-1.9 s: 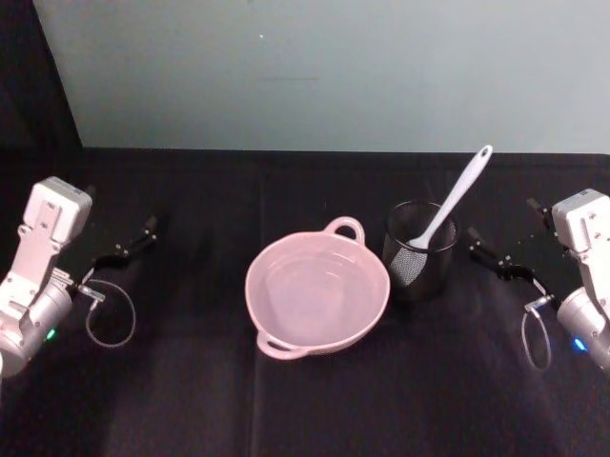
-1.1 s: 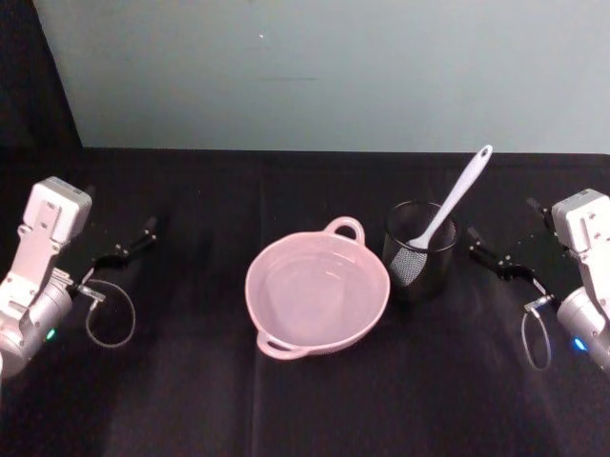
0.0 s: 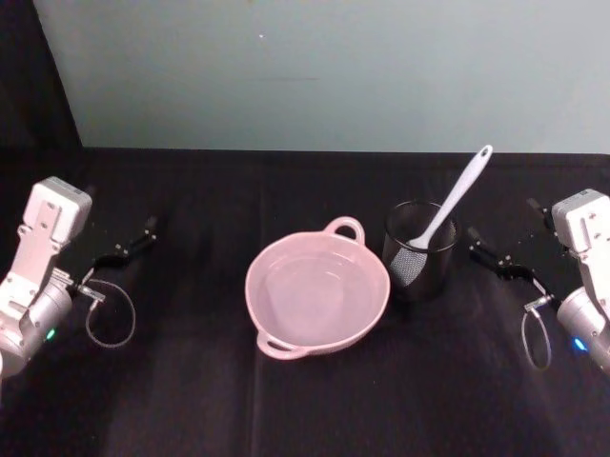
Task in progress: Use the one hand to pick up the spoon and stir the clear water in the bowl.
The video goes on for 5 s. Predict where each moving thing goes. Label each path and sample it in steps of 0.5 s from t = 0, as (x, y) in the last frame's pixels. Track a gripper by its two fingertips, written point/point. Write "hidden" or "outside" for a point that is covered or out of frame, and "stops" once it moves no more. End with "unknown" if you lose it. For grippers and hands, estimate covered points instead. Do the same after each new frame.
robot's right gripper: (471, 234)/(526, 205) (471, 234)/(526, 205) (471, 234)/(526, 205) (471, 234)/(526, 205) (500, 247)/(560, 220) (475, 210)/(526, 203) (469, 174)/(501, 183) (468, 161)/(497, 172) (466, 154)/(491, 162) (475, 155)/(486, 159) (485, 150)/(488, 151)

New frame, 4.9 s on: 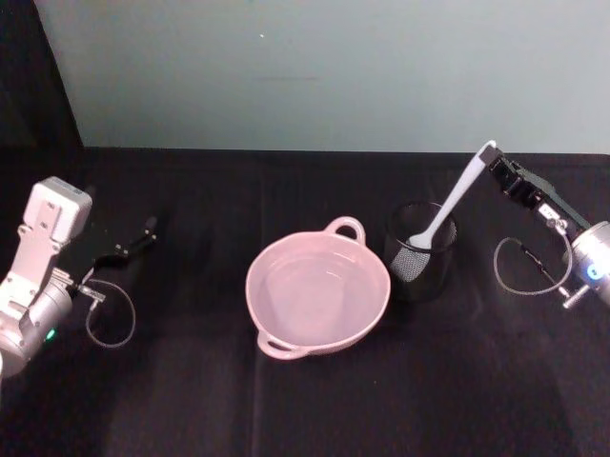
white silicone spatula: (443, 211) (441, 181) (441, 157) (442, 148) (438, 149) (366, 190) (311, 231) (308, 224) (341, 208) (313, 237) (298, 240)
robot's right gripper: (485, 153)/(488, 154) (471, 121)/(475, 120) (459, 78)/(464, 76) (462, 72)/(467, 69) (462, 72)/(467, 70) (360, 107)/(365, 103) (317, 180)/(321, 176) (299, 160)/(303, 157) (346, 148)/(350, 145) (317, 194)/(321, 189) (288, 182)/(292, 178)

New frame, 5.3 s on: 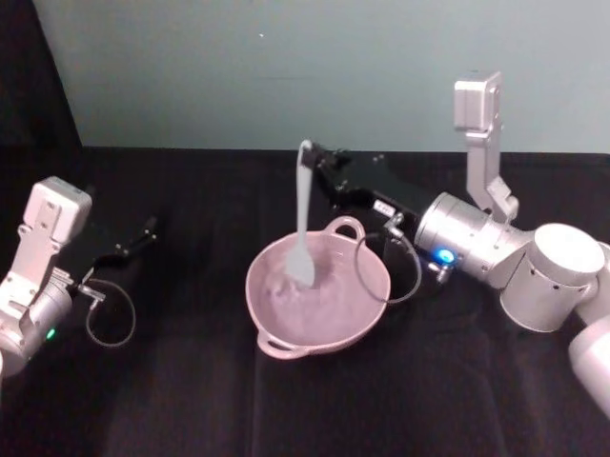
white silicone spatula: (301, 219) (341, 213) (313, 252) (288, 238) (341, 209) (306, 235) (294, 247) (317, 237) (340, 228) (317, 229) (283, 232)
robot's right gripper: (305, 156)/(310, 153) (347, 153)/(352, 150) (310, 194)/(315, 190) (287, 178)/(291, 175) (343, 150)/(348, 147) (327, 177)/(332, 173) (273, 183)/(277, 179) (324, 154)/(328, 150) (351, 159)/(356, 155) (296, 198)/(301, 194) (280, 174)/(285, 170)

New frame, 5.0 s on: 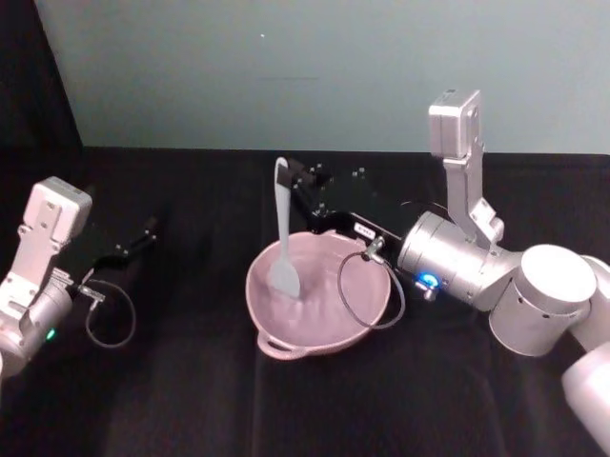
white silicone spatula: (283, 232) (318, 223) (325, 237) (296, 244) (286, 244) (290, 250) (294, 256) (310, 242) (335, 214) (318, 229) (301, 244)
robot's right gripper: (280, 174)/(285, 170) (320, 154)/(325, 150) (331, 178)/(336, 174) (288, 191)/(293, 186) (298, 165)/(303, 162) (338, 161)/(342, 158) (314, 198)/(319, 194) (288, 182)/(293, 178) (340, 155)/(345, 152) (343, 175)/(348, 172) (286, 204)/(291, 199)

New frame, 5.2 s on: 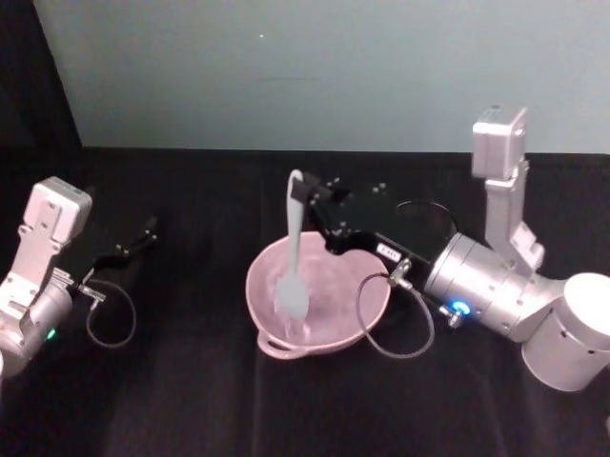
white silicone spatula: (294, 249) (344, 217) (394, 184) (435, 163) (435, 188) (430, 208) (425, 214) stops
robot's right gripper: (294, 189)/(299, 185) (346, 118)/(352, 114) (426, 73)/(432, 69) (453, 93)/(459, 91) (464, 126)/(469, 125) (456, 146)/(460, 146) (452, 150)/(456, 150) (451, 156)/(454, 156) (455, 153)/(471, 152) (483, 150)/(522, 143) (510, 194)/(563, 174)

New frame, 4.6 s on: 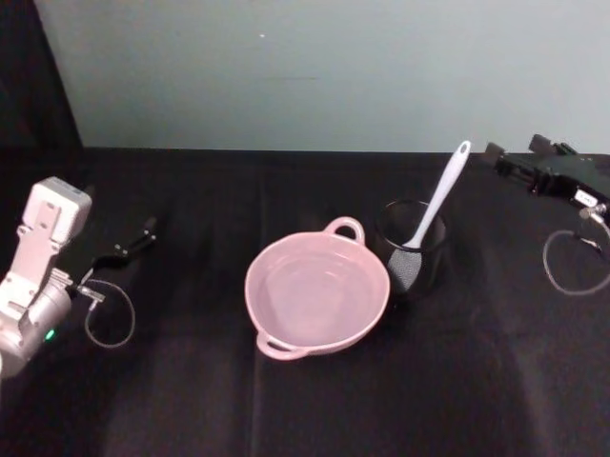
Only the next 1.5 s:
robot's right gripper: (487, 153)/(531, 142) (513, 199)/(568, 178) (493, 214)/(550, 189) (483, 235)/(538, 209)

